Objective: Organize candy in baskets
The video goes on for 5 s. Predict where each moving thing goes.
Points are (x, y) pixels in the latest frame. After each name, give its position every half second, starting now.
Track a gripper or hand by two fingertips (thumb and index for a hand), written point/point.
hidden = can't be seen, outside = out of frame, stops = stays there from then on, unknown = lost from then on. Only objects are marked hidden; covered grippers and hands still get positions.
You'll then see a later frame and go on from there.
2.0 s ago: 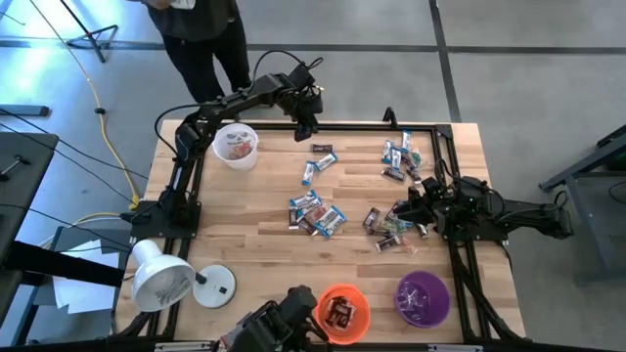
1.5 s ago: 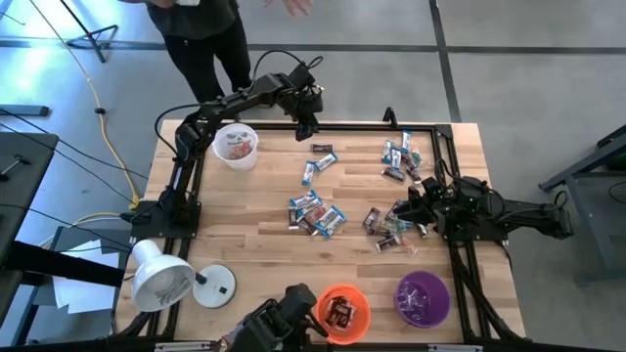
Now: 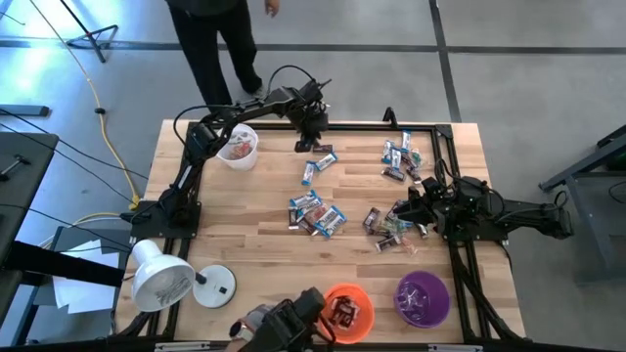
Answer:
bare hand with wristwatch: (267, 13)/(272, 18) (216, 18)/(220, 24) (187, 22)/(191, 29) (209, 21)/(216, 28) (215, 22)/(222, 30) (203, 22)/(212, 34) (195, 24)/(207, 38) (198, 28)/(212, 41) (222, 18)/(230, 26) (215, 20)/(220, 27) (219, 22)/(225, 29)
gloved hand on the left: (274, 321)/(272, 307) (274, 327)/(272, 314) (275, 333)/(273, 320) (278, 337)/(278, 322) (279, 337)/(279, 323) (279, 337)/(280, 323) (282, 338)/(284, 321) (286, 338)/(290, 319) stops

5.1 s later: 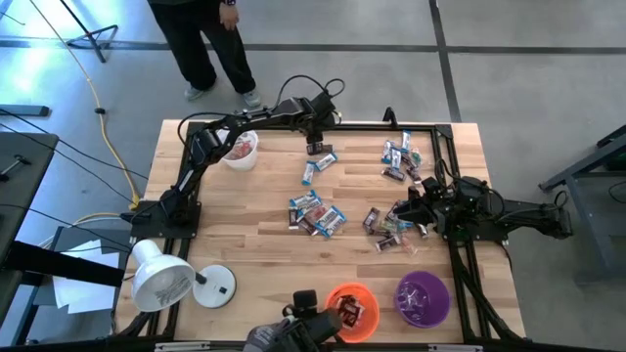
gloved hand on the right: outside outside outside outside outside outside outside outside outside (306, 337)/(309, 324) (302, 317)/(306, 306)

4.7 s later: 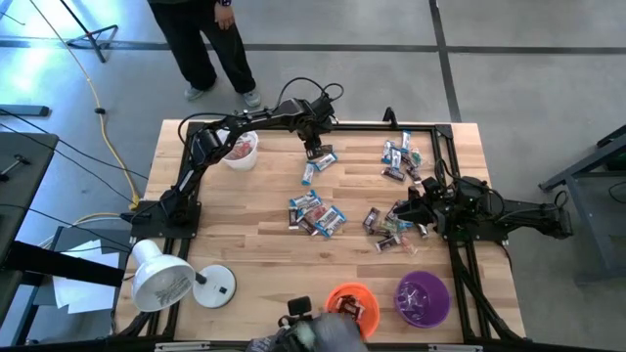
gloved hand on the left: (281, 342)/(286, 327) (280, 343)/(285, 328) (280, 343)/(285, 329) (280, 343)/(285, 328) (280, 343)/(285, 327) (281, 341)/(286, 323) (281, 341)/(284, 324) (277, 340)/(281, 324) (278, 336)/(280, 321) (280, 330)/(280, 317) (274, 332)/(274, 319)
gloved hand on the right: (306, 337)/(309, 324) (300, 303)/(304, 294) (295, 318)/(300, 308) outside outside outside outside outside outside outside outside

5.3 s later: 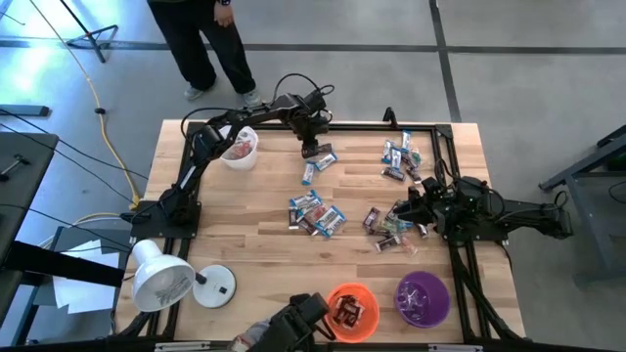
brown candy bar: (321, 149) (319, 145) (319, 146) (320, 138) (326, 165) (331, 220) (332, 243) hidden hidden (330, 246) (329, 247)
robot's left gripper: (315, 146)/(316, 150) (313, 145)/(313, 146) (314, 147)/(314, 147) (312, 139)/(312, 139) (321, 154)/(321, 154) (334, 213)/(334, 213) (339, 223)/(339, 223) (337, 228)/(337, 234) (335, 223)/(338, 233) (332, 226)/(336, 236) (329, 231)/(333, 241)

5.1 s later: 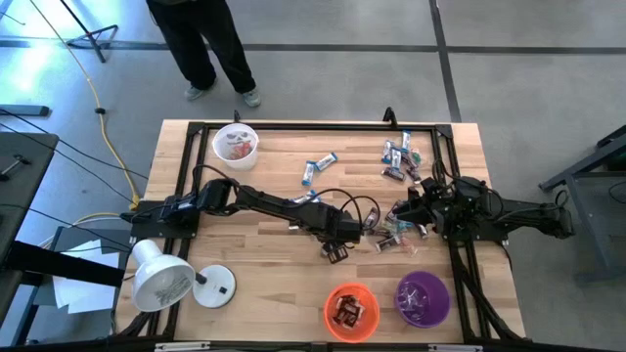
brown candy bar: (329, 247) (328, 248) (327, 248) (326, 250) (327, 249) (333, 262) (342, 284) (351, 306) (356, 319) (353, 312) (352, 312)
bare hand with wristwatch: outside (207, 11)/(235, 22) outside (220, 19)/(237, 29) (214, 15)/(222, 23) (213, 12)/(217, 18) (218, 10)/(224, 16) (224, 9)/(231, 15) (222, 17)/(231, 23) stops
robot's left gripper: (329, 231)/(334, 240) (328, 236)/(333, 246) (327, 241)/(332, 250) (326, 246)/(328, 249) (327, 244)/(329, 247) (330, 251)/(332, 254) (346, 287)/(348, 290) (354, 310)/(355, 313) (357, 325)/(358, 329) (357, 311)/(358, 315) (350, 302)/(351, 313)

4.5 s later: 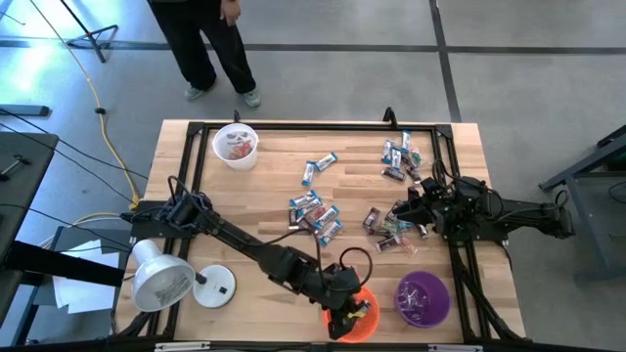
bare hand with wristwatch: (221, 19)/(230, 25) (221, 18)/(229, 24) (220, 17)/(229, 23) (220, 17)/(228, 22) (207, 26)/(206, 31) (194, 35)/(185, 39) (181, 48)/(168, 53) outside outside outside outside
robot's left gripper: (357, 311)/(358, 315) (350, 302)/(351, 313) (343, 282)/(345, 293) (320, 239)/(321, 250) (305, 210)/(308, 219) (295, 209)/(301, 215) (294, 210)/(302, 214) (289, 213)/(297, 216) (289, 216)/(298, 219) stops

